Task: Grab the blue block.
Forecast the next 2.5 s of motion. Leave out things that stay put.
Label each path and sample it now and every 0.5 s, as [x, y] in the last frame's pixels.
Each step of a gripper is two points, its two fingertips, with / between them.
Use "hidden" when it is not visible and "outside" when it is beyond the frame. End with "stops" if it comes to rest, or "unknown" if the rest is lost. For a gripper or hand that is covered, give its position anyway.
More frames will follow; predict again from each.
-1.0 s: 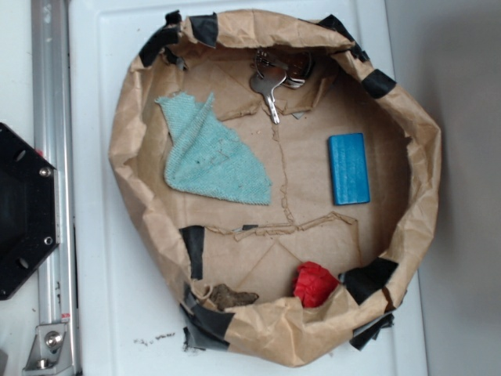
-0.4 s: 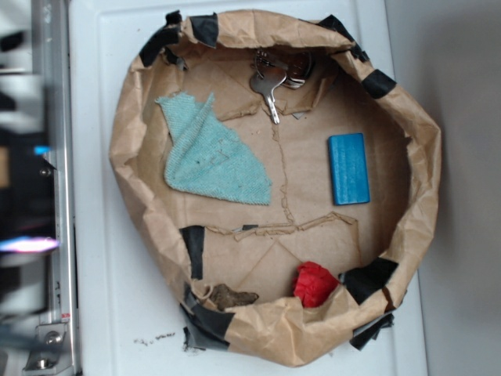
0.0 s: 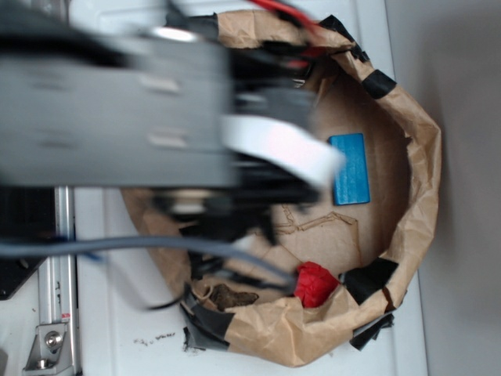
robot's right gripper: [255, 104]/[233, 203] [368, 113]/[325, 183] [339, 131]/[286, 187] [355, 124]/[302, 173] [376, 131]/[322, 177] [370, 150]/[318, 192]

